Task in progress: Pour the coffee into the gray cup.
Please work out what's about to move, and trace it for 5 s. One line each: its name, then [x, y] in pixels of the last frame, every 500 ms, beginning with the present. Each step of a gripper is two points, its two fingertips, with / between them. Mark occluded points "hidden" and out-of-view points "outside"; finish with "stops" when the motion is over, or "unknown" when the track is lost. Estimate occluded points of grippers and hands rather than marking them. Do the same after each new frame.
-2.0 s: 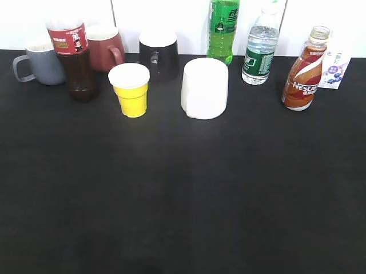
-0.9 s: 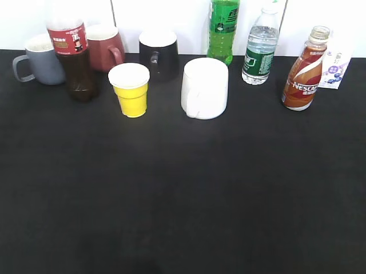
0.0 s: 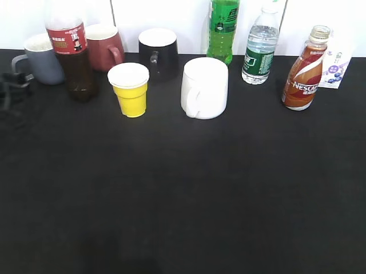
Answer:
gray mug: [43, 60] [43, 60] [34, 50] [13, 64] [92, 100] [128, 121] [132, 123] [132, 121] [133, 124] [141, 139] [146, 154]
Nescafe coffee bottle: [305, 71] [305, 71] [305, 71] [305, 71] [305, 71] [305, 71] [305, 71] [306, 71] [293, 66] [238, 52] [192, 68]
robot's left gripper: outside/[21, 77] [7, 67]/[26, 65] [9, 53]/[12, 53] outside [68, 73]/[71, 75] [112, 94]/[115, 96] [112, 94]/[115, 96] [112, 91]/[115, 93] [112, 89]/[115, 92] [128, 104]/[131, 107] [133, 117]/[135, 120]
robot's right gripper: outside outside outside outside outside outside [311, 86]/[345, 85] [287, 80]/[318, 79] [287, 75]/[312, 72] [196, 81]/[221, 66] [174, 91]/[194, 63]

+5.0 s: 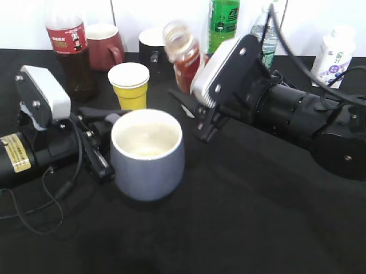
gray mug: [146, 154] [140, 141] [142, 145] [142, 143] [142, 144] [142, 144] [142, 145] [138, 143] [103, 125] [69, 107] [22, 92]
Nescafe coffee bottle: [192, 68] [193, 72] [191, 69] [188, 72] [187, 72] [186, 72] [186, 72] [187, 71] [194, 62] [200, 53] [204, 47]
robot's left gripper: [133, 117]/[135, 120] [121, 107]/[124, 110] [125, 110]/[128, 113] [125, 108]/[128, 111] [125, 108]/[128, 111] [125, 108]/[128, 111] [125, 108]/[128, 111] [125, 108]/[128, 111] [125, 105]/[128, 108] [83, 81]/[88, 83] outside
robot's right gripper: [174, 91]/[194, 63] [185, 87]/[196, 53] [185, 75]/[192, 39] [186, 73]/[189, 38] [186, 71]/[188, 36] [186, 69]/[188, 34] [186, 69]/[188, 34] [186, 70]/[189, 35] [178, 71]/[198, 39] [179, 64]/[206, 47] [179, 64]/[206, 47]

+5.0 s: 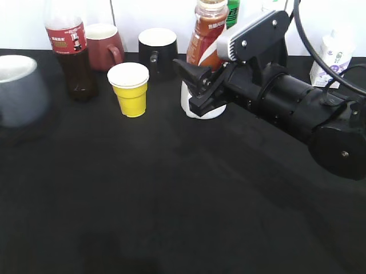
gray mug: [17, 91] [22, 64] [42, 62] stops
Nescafe coffee bottle: [204, 47] [204, 47] [205, 49] [219, 49] [259, 49] [299, 50] [310, 56] [300, 65] stops
robot's left gripper: outside outside [23, 54]/[27, 54] [17, 59]/[30, 61] outside/[7, 79] outside outside outside outside outside outside
robot's right gripper: [179, 64]/[206, 47] [179, 65]/[206, 47] [180, 68]/[206, 51] [180, 68]/[206, 51] [194, 45]/[224, 32] [302, 27]/[333, 22] [279, 71]/[305, 69] [278, 74]/[306, 72] [296, 67]/[328, 65] [330, 105]/outside outside

